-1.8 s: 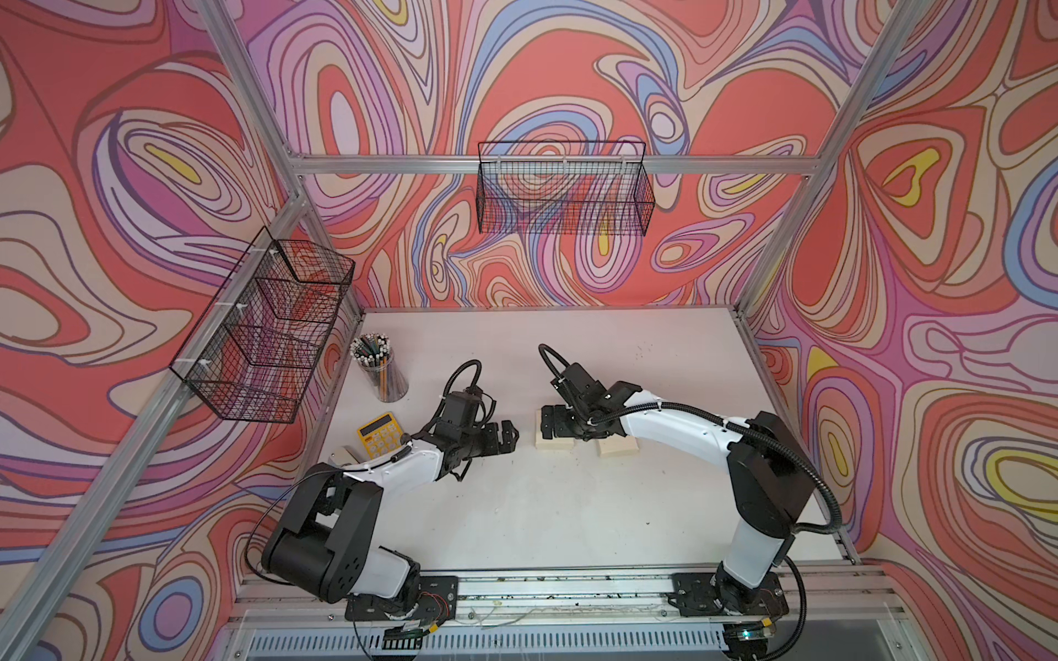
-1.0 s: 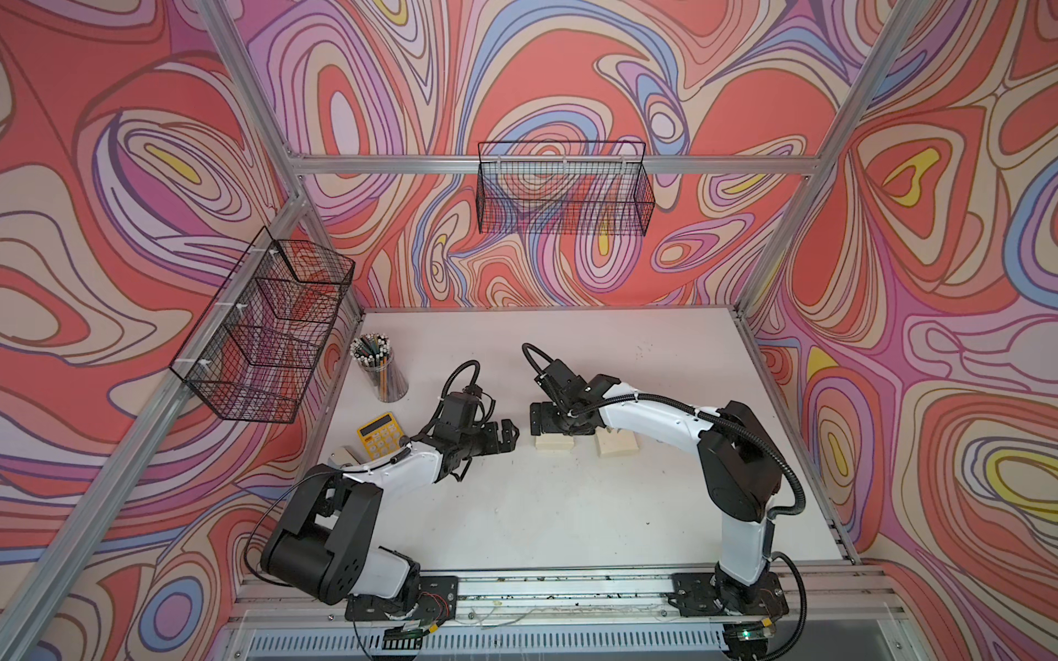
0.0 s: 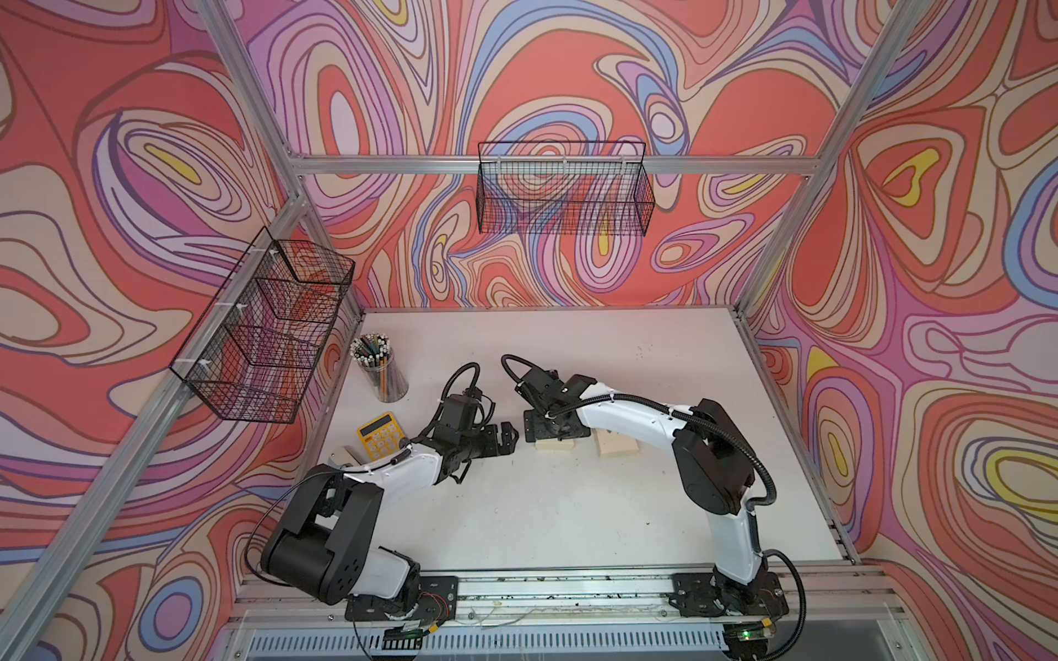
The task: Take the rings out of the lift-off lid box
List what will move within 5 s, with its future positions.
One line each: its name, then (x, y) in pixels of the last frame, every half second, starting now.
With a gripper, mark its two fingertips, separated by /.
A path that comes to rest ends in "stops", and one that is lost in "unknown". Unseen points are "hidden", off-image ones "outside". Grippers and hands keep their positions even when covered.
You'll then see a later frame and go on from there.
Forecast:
cream box lid: (555, 433) (555, 433) (555, 433) (555, 433) (562, 433) (556, 421) (558, 418) (564, 422) (570, 426) (572, 424) (573, 418)
left gripper: (516, 433)/(512, 449) (516, 433)/(512, 449) (516, 435)/(512, 451) (516, 435)/(512, 451) (523, 430)/(517, 448) (531, 427)/(523, 445) (536, 424)/(528, 443) (544, 425)/(537, 445) stops
right gripper: (527, 440)/(526, 418) (527, 440)/(526, 418) (527, 440)/(526, 418) (529, 440)/(527, 418) (544, 435)/(547, 413) (541, 425)/(549, 404) (542, 422)/(553, 400) (550, 426)/(562, 404) (555, 428)/(568, 407) (558, 425)/(571, 405) (560, 421)/(575, 401)

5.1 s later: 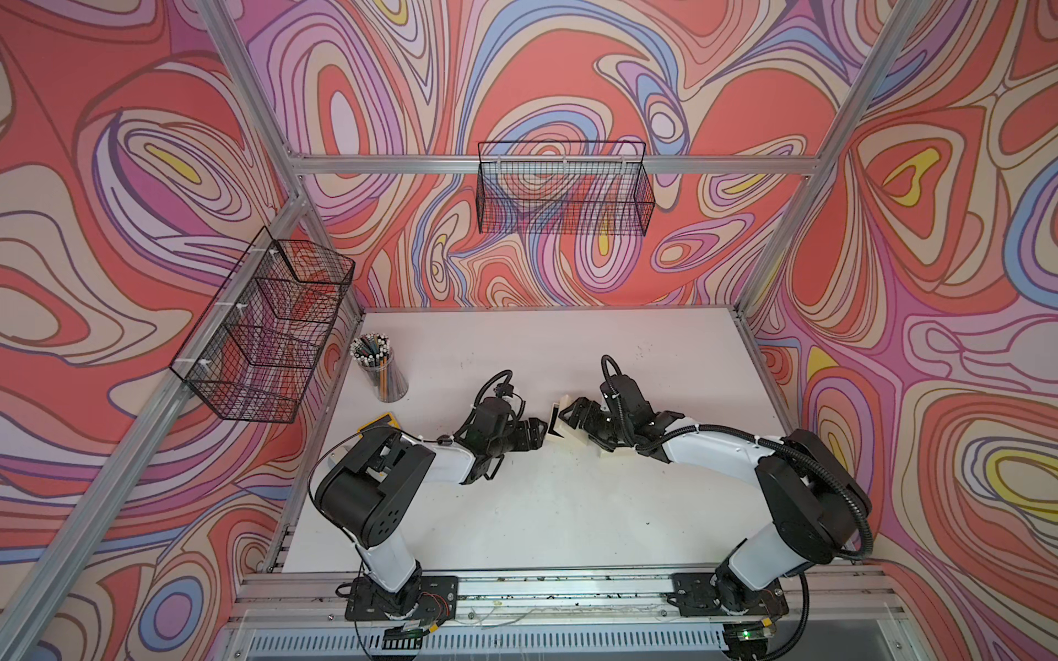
cream box lid: (574, 416) (565, 397) (575, 402) (580, 410) (580, 410) hidden hidden hidden hidden hidden hidden
cream box base with black insert: (564, 425) (559, 435) (559, 448) stops
left gripper: (547, 425)/(542, 445) (541, 443)/(536, 463) (536, 445)/(531, 466) (531, 441)/(524, 464) (531, 441)/(524, 464) (532, 441)/(526, 464) (534, 441)/(527, 464) (537, 440)/(531, 463) (539, 440)/(532, 463) stops
right gripper: (560, 420)/(575, 400) (554, 403)/(569, 385) (562, 411)/(575, 390) (562, 411)/(565, 390) (567, 411)/(568, 389) (559, 438)/(560, 418) (555, 448)/(557, 430) stops

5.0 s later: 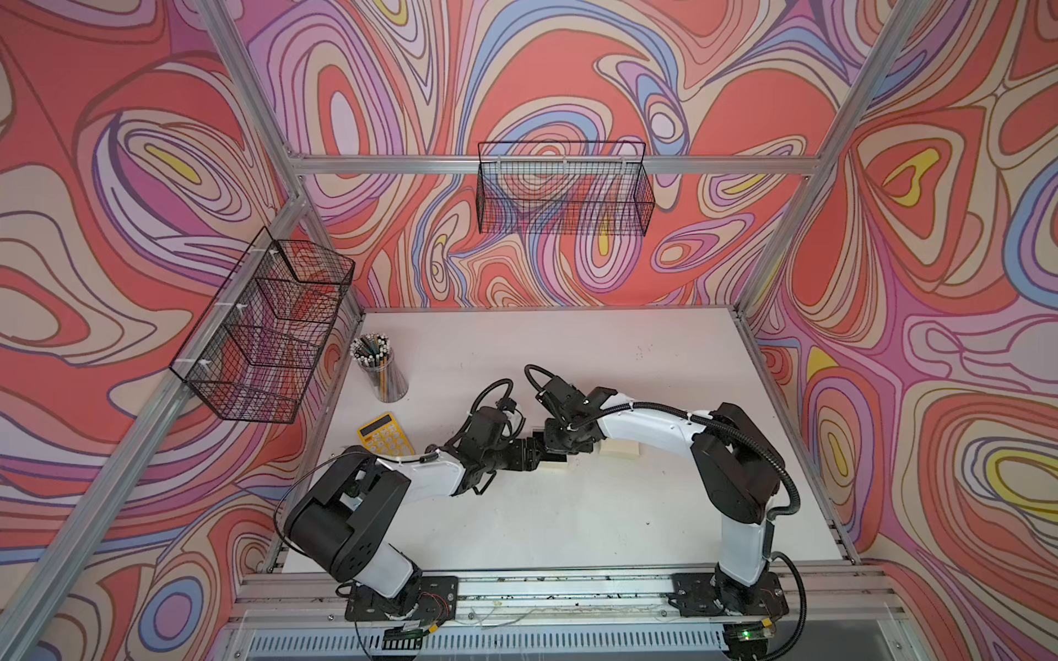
left gripper: (546, 441)/(541, 463) (545, 439)/(540, 462) (544, 436)/(539, 461) (541, 437)/(536, 461) (539, 436)/(534, 461) (535, 435)/(530, 460) (529, 438)/(524, 461) (517, 440)/(513, 462) (509, 445)/(506, 466) stops
right gripper: (549, 449)/(549, 431) (551, 449)/(551, 430) (555, 447)/(556, 428) (566, 437)/(569, 419) (586, 427)/(591, 410) (623, 413)/(628, 397) (619, 422)/(624, 406) (577, 440)/(581, 423) (544, 453)/(547, 437) (529, 459)/(531, 443) (531, 459)/(532, 443)

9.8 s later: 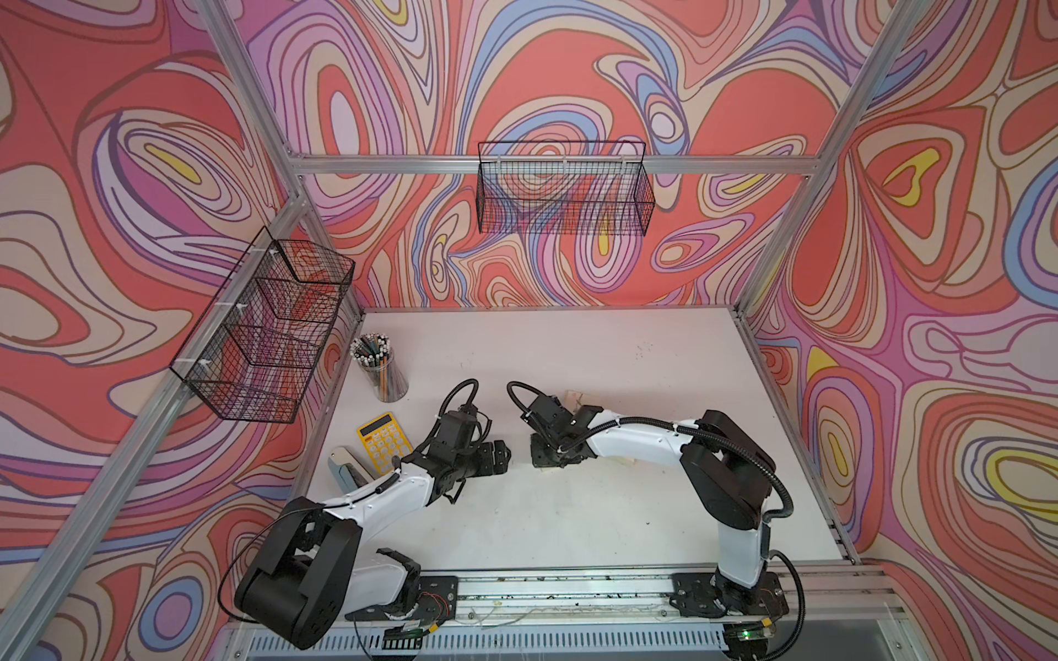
cream box base with black insert: (550, 449) (554, 451) (558, 452) (562, 453) (564, 452) (564, 451) (554, 446) (539, 446) (534, 450) (530, 455) (551, 454)
left gripper: (509, 448)/(506, 469) (510, 448)/(507, 469) (511, 448)/(508, 469) (512, 448)/(509, 469) (536, 429)/(531, 450) (557, 415)/(549, 435) (557, 408)/(549, 428) (537, 430)/(530, 453) (530, 446)/(522, 469) (525, 461)/(517, 484) (548, 454)/(541, 478)
right gripper: (534, 463)/(532, 446) (541, 465)/(538, 447) (548, 467)/(543, 448) (555, 469)/(549, 449) (571, 475)/(569, 457) (580, 479)/(584, 461) (574, 451)/(577, 435) (552, 428)/(555, 413) (552, 424)/(554, 408) (555, 423)/(557, 405) (572, 440)/(575, 423)

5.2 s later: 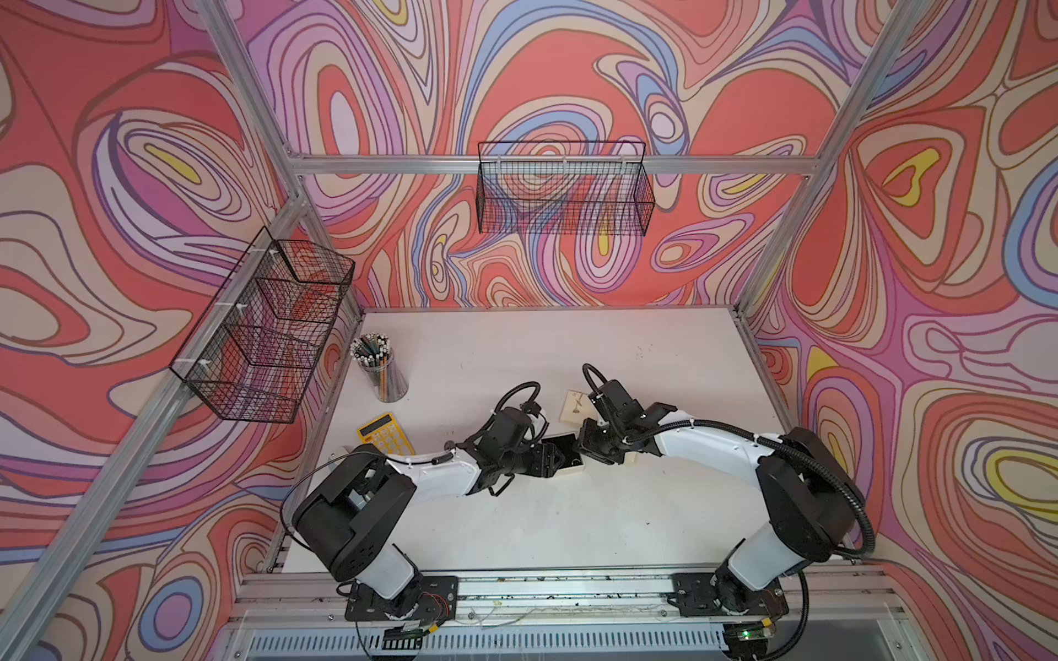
left gripper: (560, 449)/(554, 473) (565, 439)/(556, 462) (568, 440)/(555, 463) (559, 449)/(548, 471) (546, 464)/(536, 486) stops
right gripper: (580, 448)/(584, 431) (577, 460)/(582, 443) (573, 461)/(579, 445) (569, 443)/(573, 426) (564, 423)/(565, 407) (552, 445)/(550, 426) stops

